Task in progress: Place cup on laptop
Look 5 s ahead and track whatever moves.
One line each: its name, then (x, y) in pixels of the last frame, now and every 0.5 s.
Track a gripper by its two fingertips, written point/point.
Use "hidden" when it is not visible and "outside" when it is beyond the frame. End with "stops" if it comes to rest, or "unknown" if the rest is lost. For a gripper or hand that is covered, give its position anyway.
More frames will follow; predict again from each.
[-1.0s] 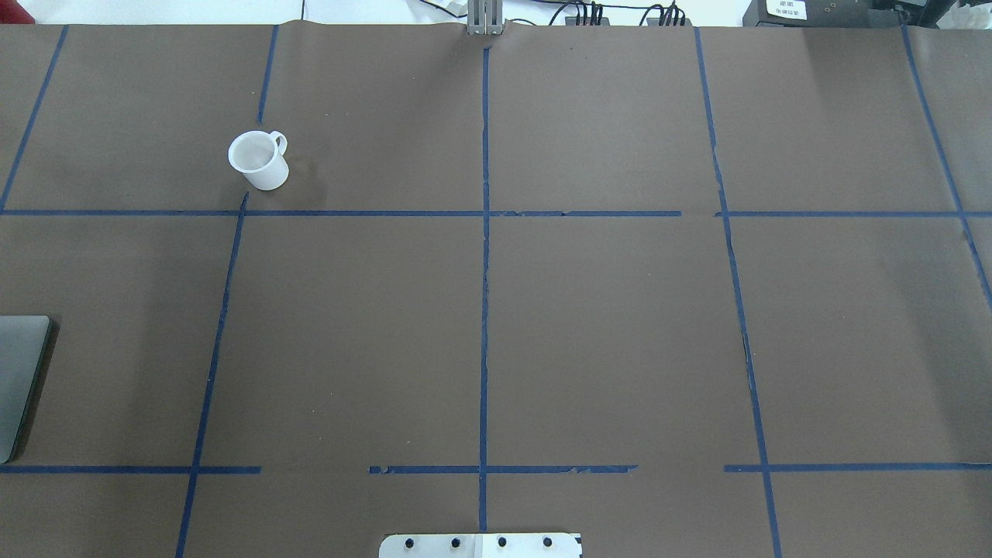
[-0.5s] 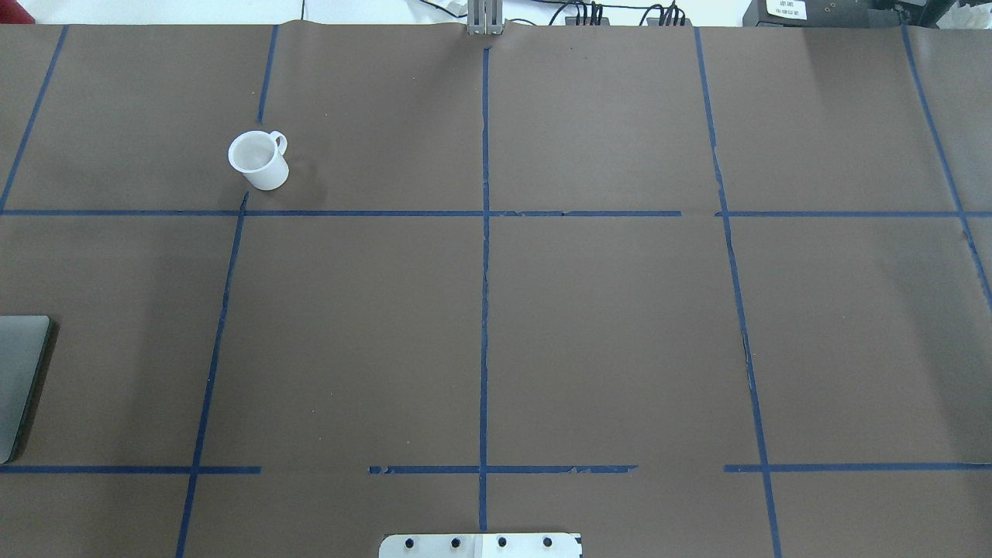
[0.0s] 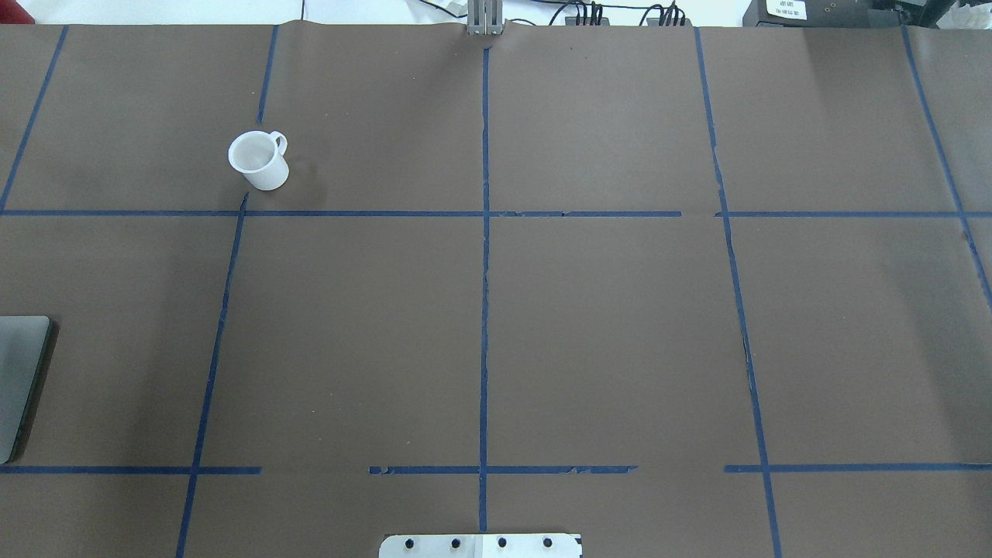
white mug: (259, 160) (259, 160) (259, 160) (259, 160) (260, 161) (268, 169) (261, 164) (157, 146) (11, 263) hidden hidden
robot's left gripper: outside (5, 142)/(44, 164) (143, 94)/(187, 117) (234, 108)/(280, 124) (255, 146)/(298, 160) (275, 155)/(296, 161) (275, 151)/(282, 153) (174, 124)/(183, 125) (14, 241)/(24, 242) outside outside

